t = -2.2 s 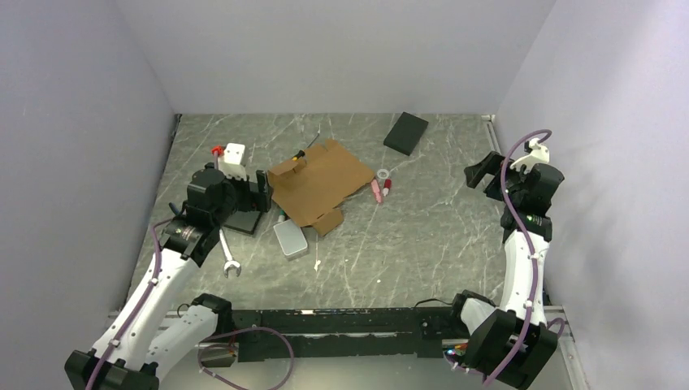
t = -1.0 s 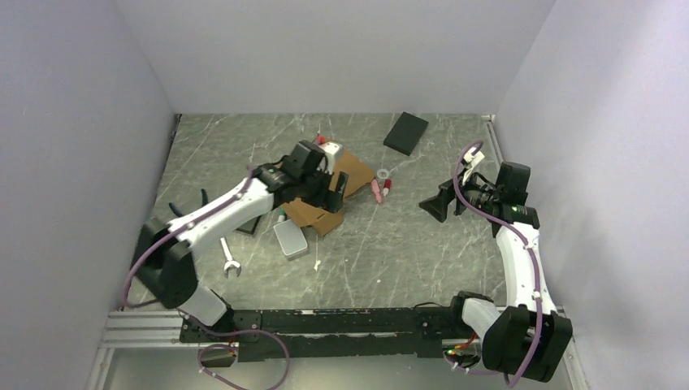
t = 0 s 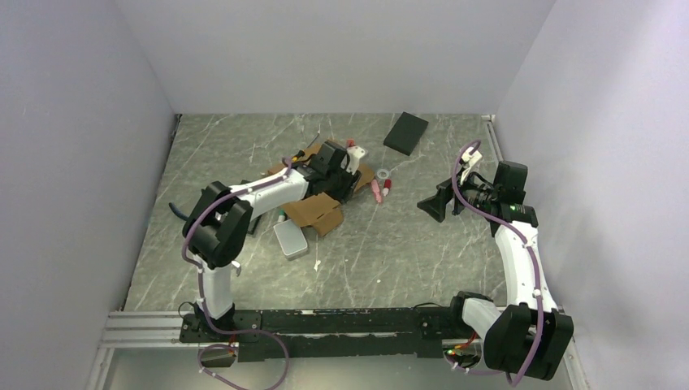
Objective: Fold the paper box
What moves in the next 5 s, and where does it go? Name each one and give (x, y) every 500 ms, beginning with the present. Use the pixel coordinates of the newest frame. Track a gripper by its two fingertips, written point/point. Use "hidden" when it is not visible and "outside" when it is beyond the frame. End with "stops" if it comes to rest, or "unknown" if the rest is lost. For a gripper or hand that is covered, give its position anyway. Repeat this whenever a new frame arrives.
brown cardboard box blank: (320, 185) (320, 185) (323, 182) (337, 188) (349, 201) (347, 208) (351, 215) (356, 222) (364, 224) (377, 221) (383, 223)
robot's left gripper: (342, 191)/(351, 198) (340, 199)/(344, 202) (340, 192)/(340, 192) (353, 170)/(353, 170) (357, 209)/(357, 209) (361, 215)/(361, 215) (366, 230)/(366, 230) (369, 241)/(369, 241) (371, 245)/(371, 245) (333, 230)/(354, 248) (305, 214)/(329, 232)
robot's right gripper: (419, 203)/(437, 186) (418, 203)/(436, 187) (419, 203)/(437, 187) (416, 198)/(432, 185) (417, 186)/(431, 191) (411, 188)/(420, 207) (399, 193)/(407, 213) (395, 202)/(400, 216) (395, 207)/(395, 207) (407, 193)/(407, 193) (415, 195)/(415, 195)

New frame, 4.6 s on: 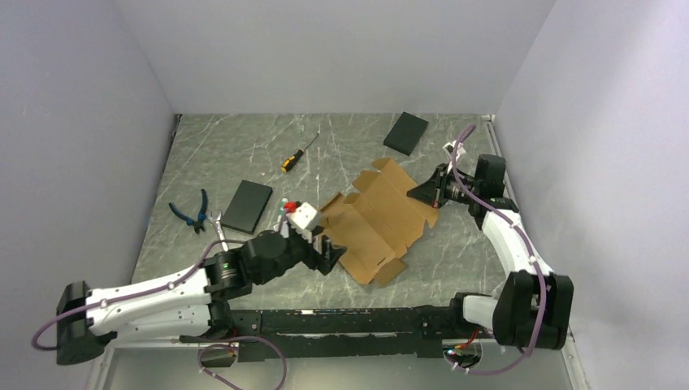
brown cardboard box blank: (379, 221) (384, 224) (387, 225) (386, 223) (388, 221) (393, 222) (402, 221) (414, 216) (426, 211) (433, 208) (425, 210)
robot's left gripper: (324, 228)/(346, 246) (305, 211)/(330, 228) (326, 201)/(348, 215) (337, 208)/(337, 208) (340, 205)/(340, 205) (348, 203)/(348, 203) (349, 201)/(349, 201) (313, 186)/(338, 207) (305, 216)/(330, 226) (332, 221)/(350, 224) (359, 212)/(369, 211)
robot's right gripper: (408, 192)/(408, 192) (415, 196)/(416, 196) (415, 197)/(415, 197) (416, 197)/(416, 196) (415, 196)/(418, 193) (415, 195)/(421, 189) (419, 192)/(420, 191) (436, 192)/(436, 192) (451, 185)/(451, 185) (454, 183)/(454, 182) (446, 186)/(446, 186)

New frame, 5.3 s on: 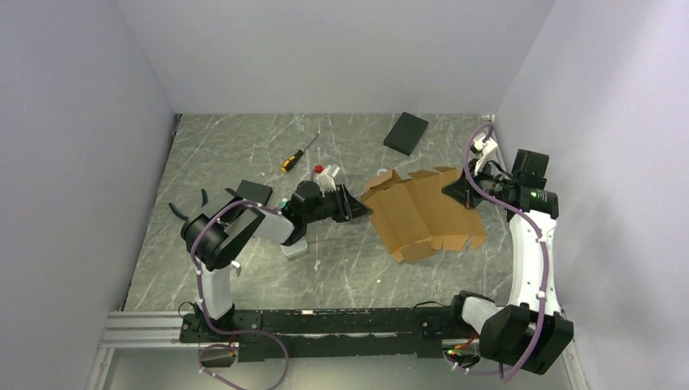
brown cardboard box blank: (423, 213) (415, 219) (406, 225) (399, 227) (394, 227) stops
robot's left gripper: (367, 211)/(371, 211) (366, 220)/(366, 220) (362, 227)/(362, 227) (353, 232)/(353, 232) (351, 231)/(351, 231) (349, 228)/(349, 228) (343, 233)/(357, 229) (314, 231)/(332, 230) (315, 241)/(318, 241) (340, 237)/(343, 236) (346, 238)/(351, 238)
robot's right gripper: (444, 188)/(444, 188) (434, 194)/(434, 194) (421, 200)/(421, 200) (412, 204)/(412, 204) stops

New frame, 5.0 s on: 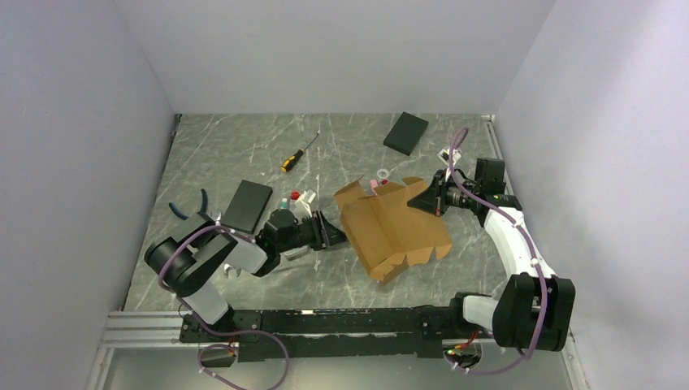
robot's left gripper: (346, 238)/(351, 238) (333, 242)/(345, 242) (319, 241)/(328, 242) (329, 246)/(333, 246) (340, 241)/(344, 241) (346, 235)/(352, 234) (348, 235)/(357, 232) (354, 231)/(361, 227) (360, 223)/(363, 221) (362, 222)/(362, 222) (358, 226)/(361, 225)

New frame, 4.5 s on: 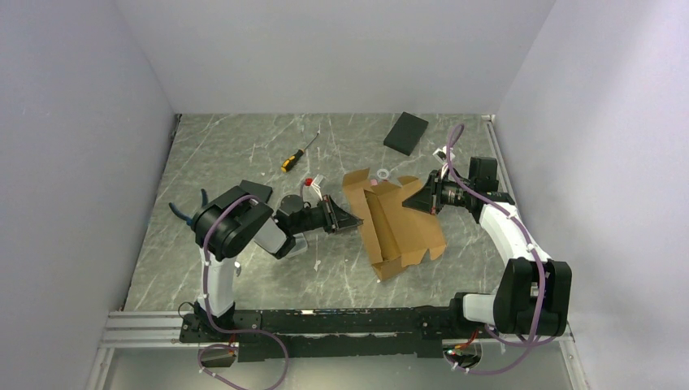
brown cardboard box blank: (395, 224) (398, 225) (403, 226) (416, 224) (428, 230) (420, 232) (413, 235) (399, 244) (398, 241) (398, 237) (397, 233)
robot's left gripper: (362, 222)/(362, 222) (357, 227)/(360, 225) (346, 221)/(352, 221) (312, 217)/(331, 223) (314, 219)/(336, 225) (335, 203)/(355, 203) (343, 208)/(357, 206) (329, 225)/(341, 222) (341, 234)/(350, 233) (339, 230)/(349, 227) (337, 226)/(350, 224)
robot's right gripper: (402, 203)/(403, 202) (407, 202)/(408, 202) (417, 201)/(417, 201) (429, 196)/(429, 196) (438, 202)/(439, 202) (447, 202)/(447, 202) (437, 202)/(437, 202) (403, 214)/(403, 213) (401, 210)/(401, 209) (400, 209)/(400, 209) (392, 204)/(392, 203)

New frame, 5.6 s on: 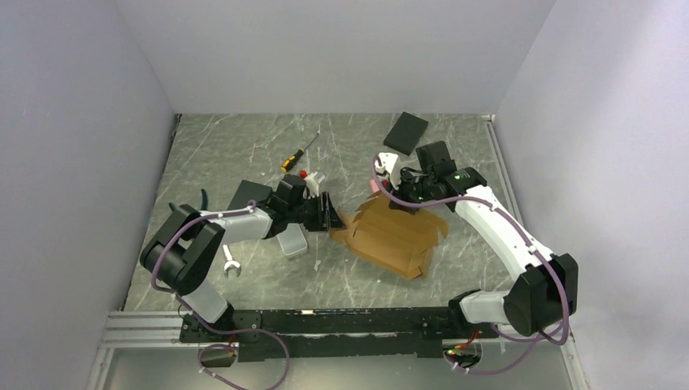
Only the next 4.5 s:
robot's left gripper: (336, 228)/(345, 227) (337, 224)/(337, 224) (334, 219)/(334, 219) (334, 217)/(335, 218) (330, 213)/(336, 215) (311, 216)/(324, 217) (300, 242)/(316, 240) (321, 251)/(325, 249) (338, 251)/(341, 249) (342, 243)/(345, 241)

